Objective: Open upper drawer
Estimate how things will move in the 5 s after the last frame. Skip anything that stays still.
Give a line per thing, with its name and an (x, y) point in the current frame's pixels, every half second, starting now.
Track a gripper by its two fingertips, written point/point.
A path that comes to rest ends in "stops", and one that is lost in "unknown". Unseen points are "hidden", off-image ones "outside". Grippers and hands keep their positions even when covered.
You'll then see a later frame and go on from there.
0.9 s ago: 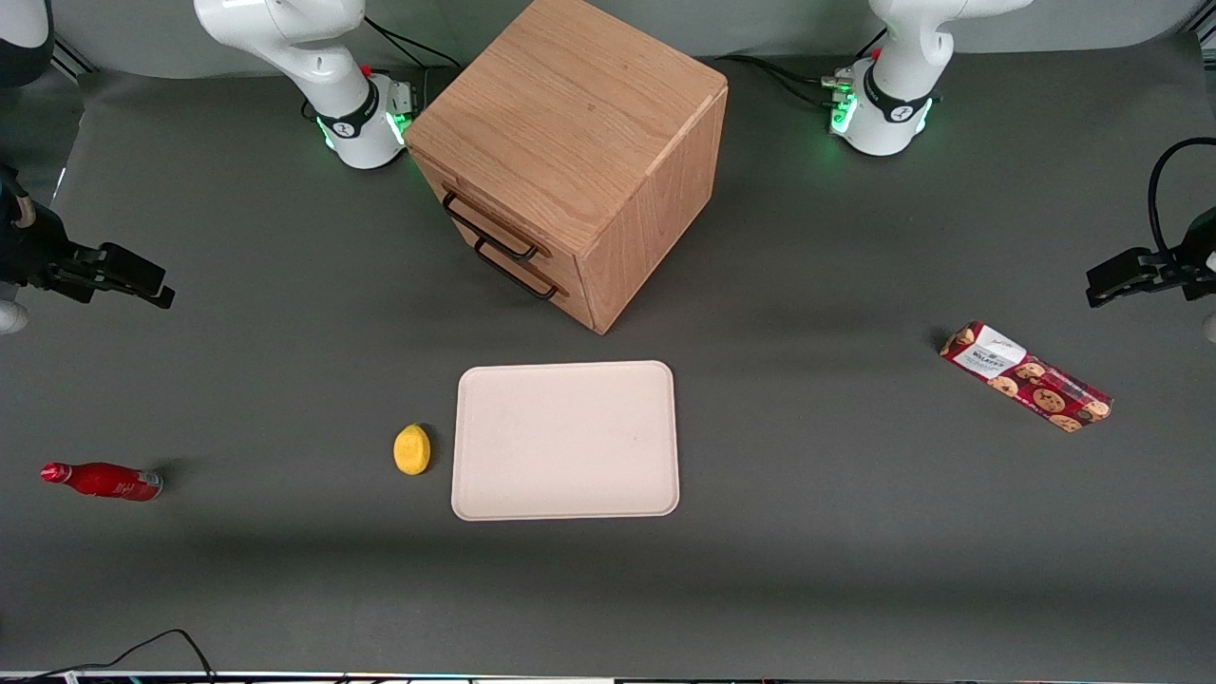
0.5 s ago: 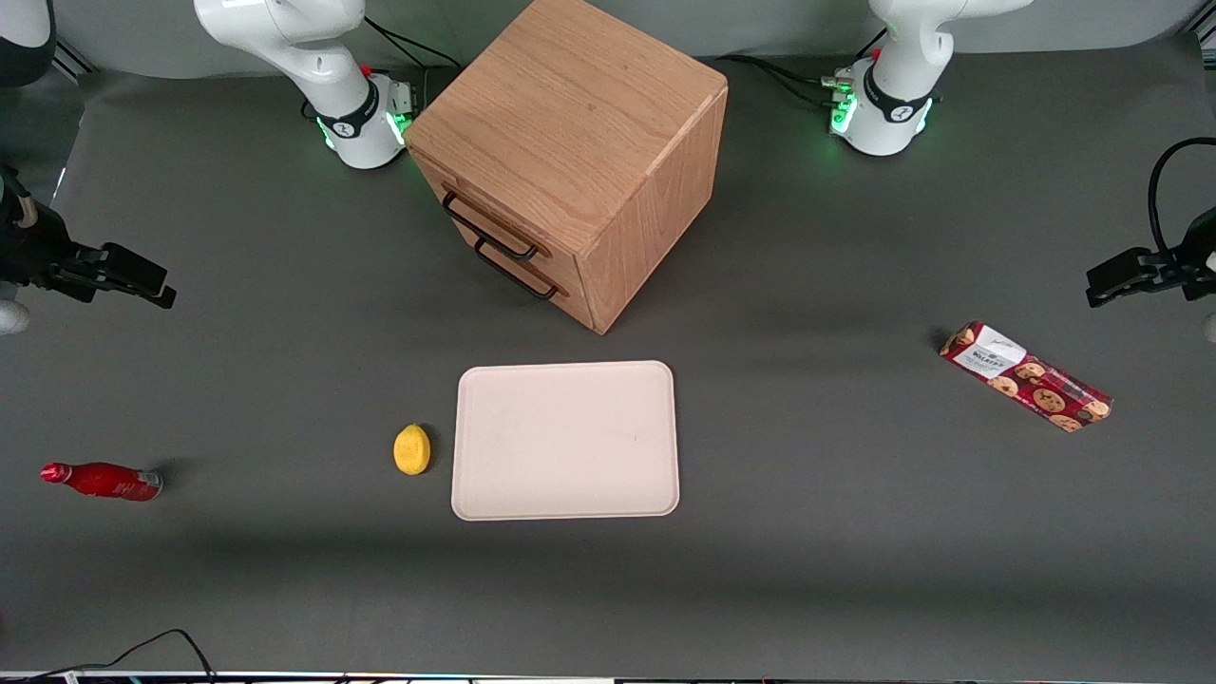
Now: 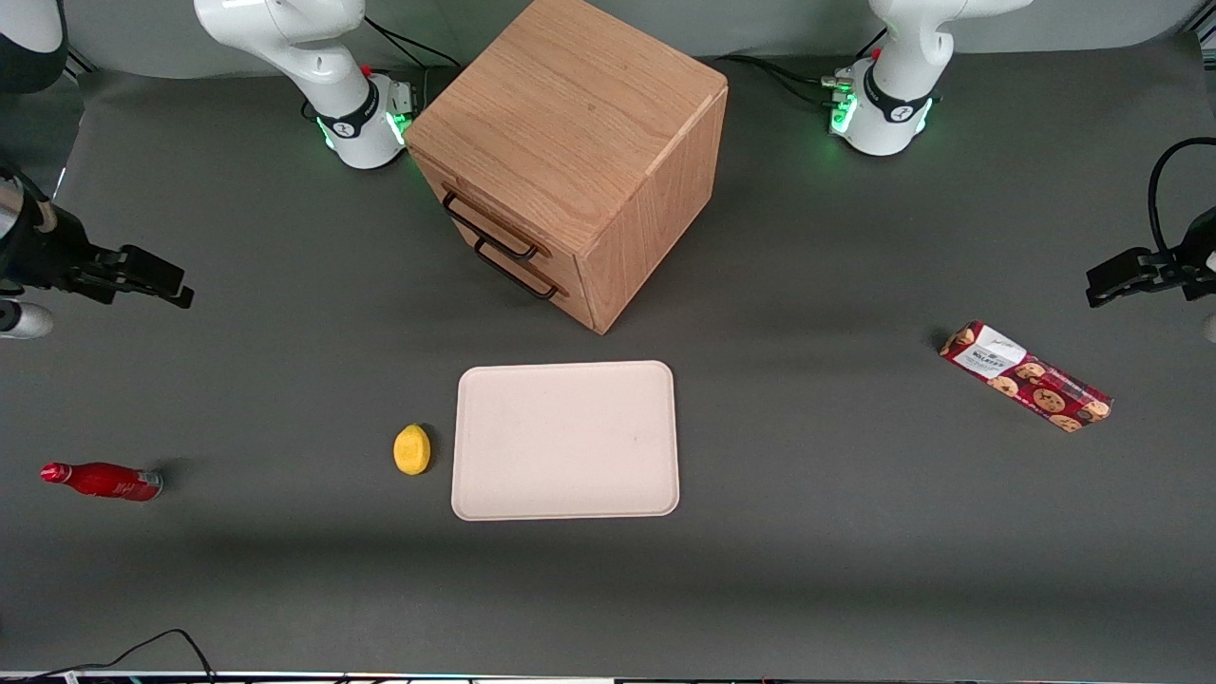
wooden upper drawer with black handle: (564, 146) (564, 146) (564, 146) (564, 146) (564, 146) (564, 147) (563, 148) (563, 149) (555, 158) (537, 180) (520, 201)
gripper: (118, 298)/(190, 302) (217, 297)/(286, 275) (336, 281)/(390, 235) (414, 274)/(456, 225) (443, 270)/(480, 223) (453, 272)/(489, 227) (455, 277)/(490, 233) (458, 283)/(493, 238) (455, 292)/(491, 249) (437, 311)/(474, 268) (411, 336)/(452, 294)

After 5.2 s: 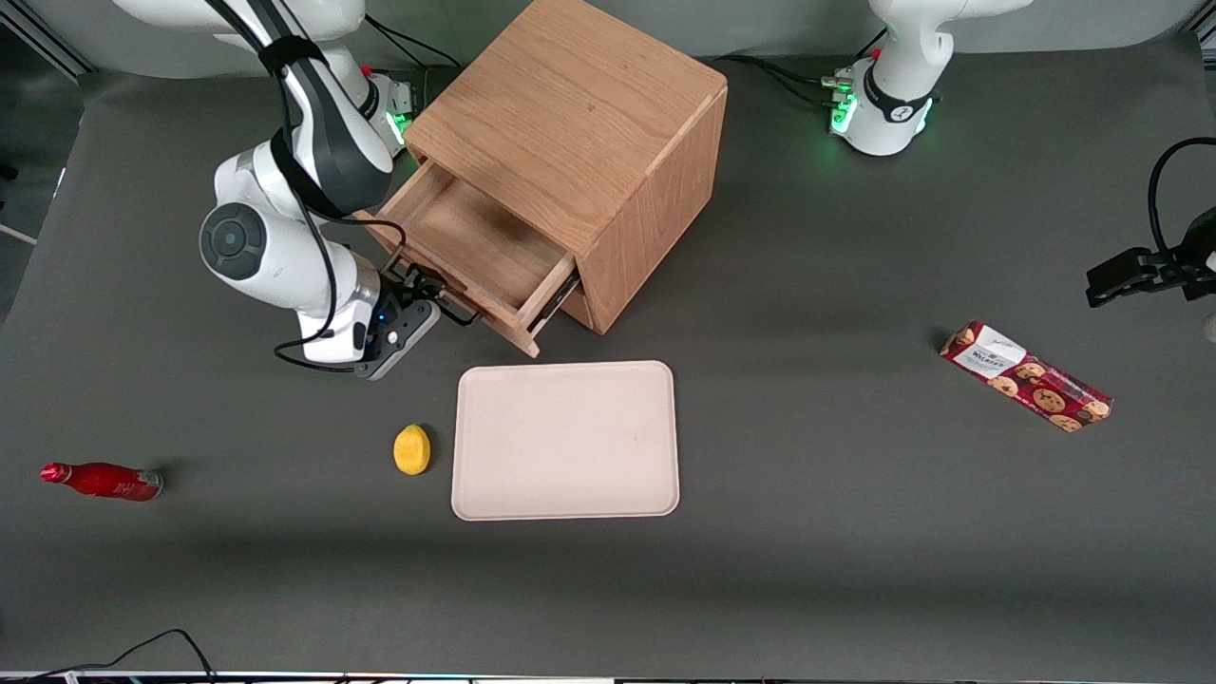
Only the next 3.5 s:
wooden upper drawer with black handle: (513, 209) (494, 230) (476, 252) (462, 269) (455, 276) stops
gripper: (402, 345)/(443, 304) (382, 365)/(425, 324) (357, 386)/(401, 346) (341, 404)/(387, 365) (333, 414)/(380, 375) (330, 414)/(377, 375) (318, 407)/(367, 366) (255, 381)/(315, 343)

